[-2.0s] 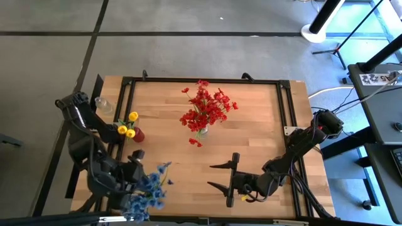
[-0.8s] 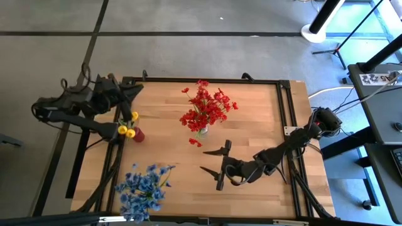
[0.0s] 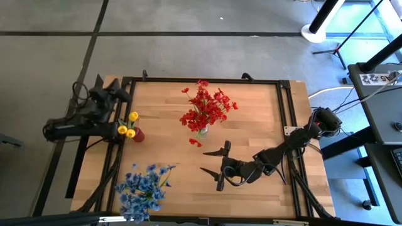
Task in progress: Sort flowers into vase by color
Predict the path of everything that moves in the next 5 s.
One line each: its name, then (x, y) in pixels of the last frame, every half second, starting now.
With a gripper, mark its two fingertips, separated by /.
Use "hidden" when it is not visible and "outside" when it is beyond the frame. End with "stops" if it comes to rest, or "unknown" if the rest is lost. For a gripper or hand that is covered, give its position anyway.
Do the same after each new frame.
robot's left gripper: (118, 78)/(119, 78) (113, 81)/(114, 81) (118, 85)/(118, 85) (126, 91)/(127, 91) (126, 91)/(126, 91) (123, 91)/(124, 91) (124, 91)/(125, 91) (124, 91)/(125, 91) (117, 89)/(117, 89) (123, 90)/(123, 90) (131, 92)/(132, 92)
robot's right gripper: (200, 167)/(203, 154) (200, 168)/(204, 154) (200, 168)/(203, 154) (200, 167)/(203, 154) (200, 167)/(203, 154) (202, 171)/(205, 158) (203, 171)/(206, 157) (203, 171)/(206, 157) (204, 173)/(208, 160) (212, 178)/(216, 164) (205, 170)/(209, 157)

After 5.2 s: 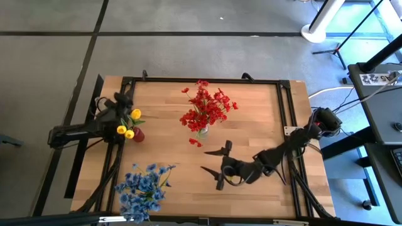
robot's right gripper: (201, 167)/(205, 154) (201, 167)/(204, 154) (202, 165)/(205, 152) (217, 153)/(221, 141) (232, 152)/(234, 140) (239, 121)/(239, 119) (255, 121)/(255, 121) (255, 125)/(255, 125) stops

